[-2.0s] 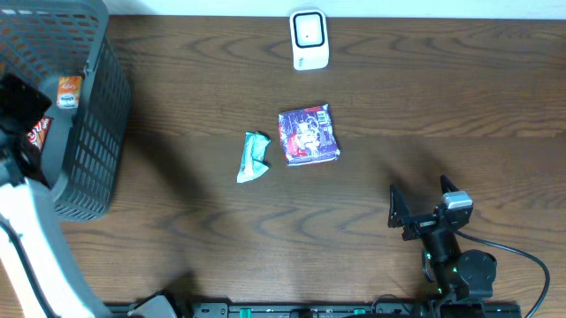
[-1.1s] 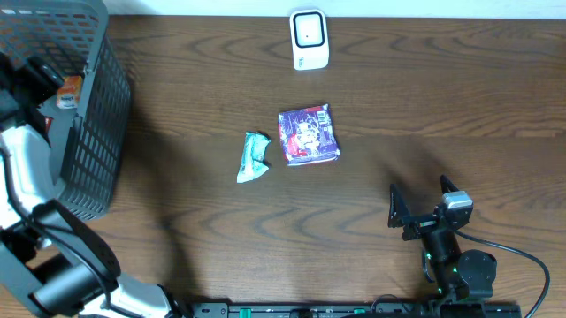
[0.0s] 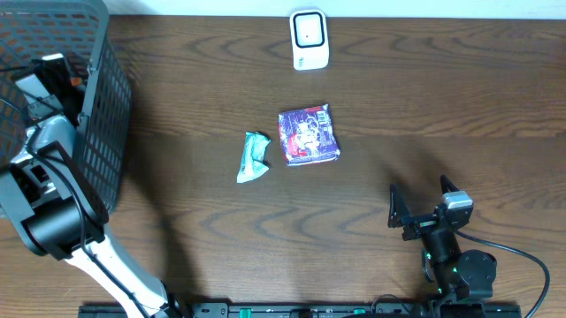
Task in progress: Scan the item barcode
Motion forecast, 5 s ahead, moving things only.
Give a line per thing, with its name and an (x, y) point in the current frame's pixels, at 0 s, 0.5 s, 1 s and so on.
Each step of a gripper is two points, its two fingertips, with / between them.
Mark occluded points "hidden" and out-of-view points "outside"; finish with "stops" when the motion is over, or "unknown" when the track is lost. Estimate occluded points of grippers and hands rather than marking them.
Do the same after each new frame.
small orange tissue pack: (71, 92) (47, 70) (23, 49) (51, 20) (114, 31) (166, 81) (218, 132) (219, 143) (231, 160) stops
left gripper: (59, 90)/(82, 92) (36, 70)/(58, 73) (12, 50)/(34, 54) (43, 27)/(64, 27) (102, 36)/(128, 35) (155, 84)/(179, 84) (208, 132)/(230, 132) (210, 143)/(232, 143) (219, 162)/(243, 162) (224, 135)/(250, 143) (180, 62)/(190, 93)

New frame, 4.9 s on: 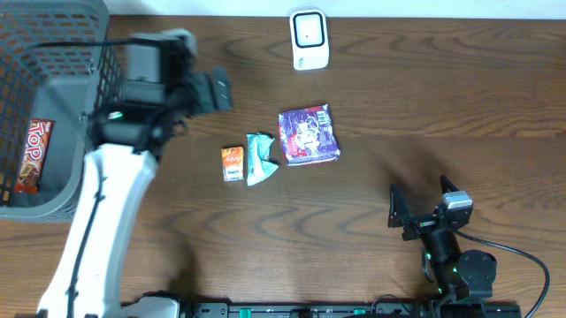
red candy bar: (34, 155) hidden (34, 155) hidden hidden hidden (34, 138) (13, 102) (48, 44) (117, 38) (183, 78)
left gripper: (224, 74)/(229, 106) (58, 28)/(81, 58) (50, 80)/(62, 108) (44, 125)/(63, 137) (40, 144)/(64, 146) (36, 148)/(56, 150) (26, 135)/(43, 139) (7, 98)/(21, 107) (40, 45)/(55, 55) (107, 43)/(124, 51) (174, 82)/(190, 87)

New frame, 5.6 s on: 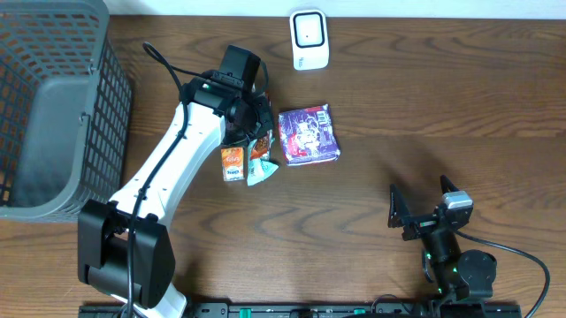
red candy bar: (263, 126) (273, 133) (276, 155) stops
left gripper: (255, 129)/(270, 129) (267, 134)/(282, 133) (265, 142)/(285, 139) (223, 78)/(234, 109) (203, 85)/(219, 116) (203, 85)/(219, 116) (203, 85)/(219, 116) (203, 89)/(218, 120) (203, 107)/(215, 142) (204, 124)/(213, 161) (201, 133)/(211, 171)

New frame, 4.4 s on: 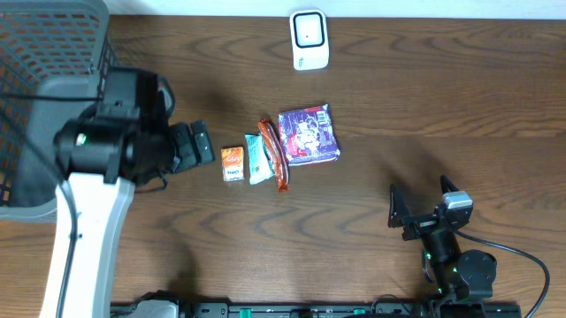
left gripper: (204, 122)/(213, 159) (201, 133)/(211, 171) stops

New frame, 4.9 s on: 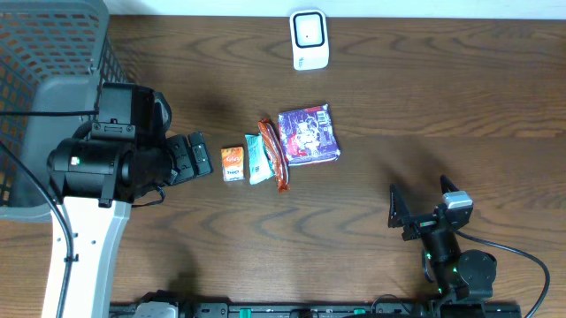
right gripper: (393, 185)/(443, 176) (393, 185)/(443, 176) (393, 185)/(443, 176) (393, 185)/(443, 176) (393, 185)/(443, 176) (393, 185)/(443, 176) (392, 185)/(442, 174) (401, 182)/(448, 163) (429, 167)/(476, 144) (389, 155)/(423, 139) (350, 142)/(369, 133)

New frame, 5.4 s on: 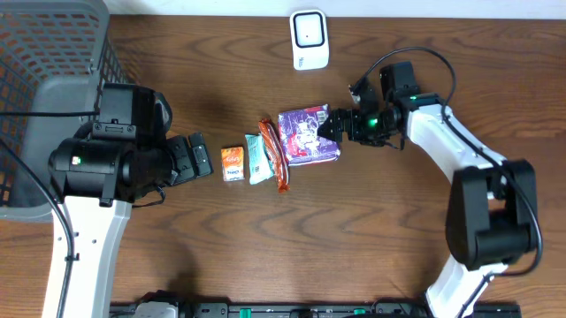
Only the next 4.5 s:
red candy bar: (276, 155) (278, 154) (289, 155) (303, 157) stops
purple and pink square pack: (308, 135) (311, 134) (347, 125) (395, 117) (370, 119) (356, 135) (353, 136) (350, 136) (333, 52) (316, 28)
right gripper: (318, 133)/(325, 129) (324, 137)/(329, 133) (351, 130)/(356, 126) (382, 124)/(388, 118) (347, 138)/(356, 125) (311, 115)/(306, 88) (336, 129)/(336, 114) (361, 144)/(366, 139) (341, 65)/(347, 66) (323, 42)/(328, 45)

